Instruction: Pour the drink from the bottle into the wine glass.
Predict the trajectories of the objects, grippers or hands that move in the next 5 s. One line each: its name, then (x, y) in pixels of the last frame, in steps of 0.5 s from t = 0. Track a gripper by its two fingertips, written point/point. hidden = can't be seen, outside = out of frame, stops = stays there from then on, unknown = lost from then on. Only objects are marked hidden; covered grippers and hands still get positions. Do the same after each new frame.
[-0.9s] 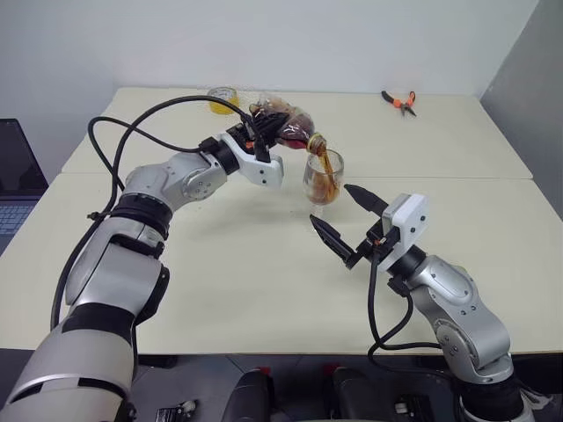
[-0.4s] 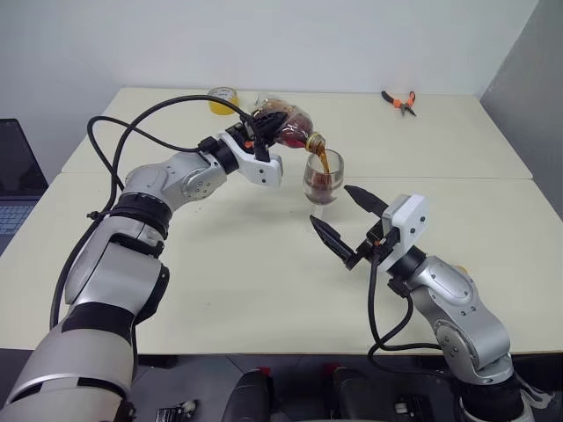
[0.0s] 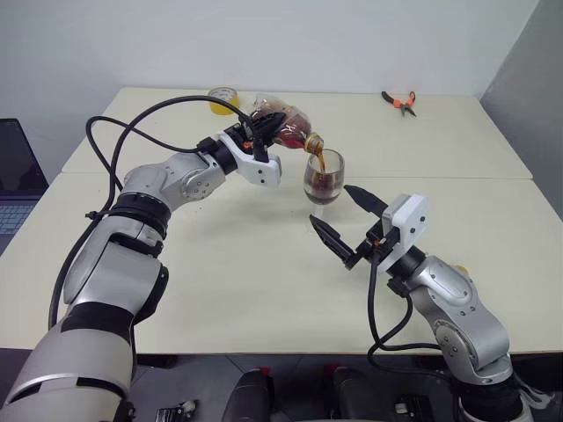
clear plastic bottle of dark drink: (283, 121) (283, 122) (283, 125) (271, 115) (219, 155) (199, 177) (206, 171) (207, 176) stops
left gripper: (287, 114)/(279, 135) (287, 115)/(279, 136) (287, 115)/(281, 136) (259, 115)/(277, 128) (204, 160)/(232, 166) (185, 180)/(213, 184) (191, 175)/(219, 179) (187, 177)/(222, 181) (178, 187)/(220, 195) (178, 199)/(220, 207) (193, 215)/(232, 222)
right gripper: (310, 215)/(344, 186) (310, 215)/(344, 186) (309, 215)/(344, 186) (300, 224)/(333, 190) (289, 229)/(321, 194) (286, 232)/(315, 195) (287, 233)/(316, 195) (289, 236)/(317, 199) (304, 242)/(334, 211) (344, 239)/(378, 222) (376, 229)/(414, 223)

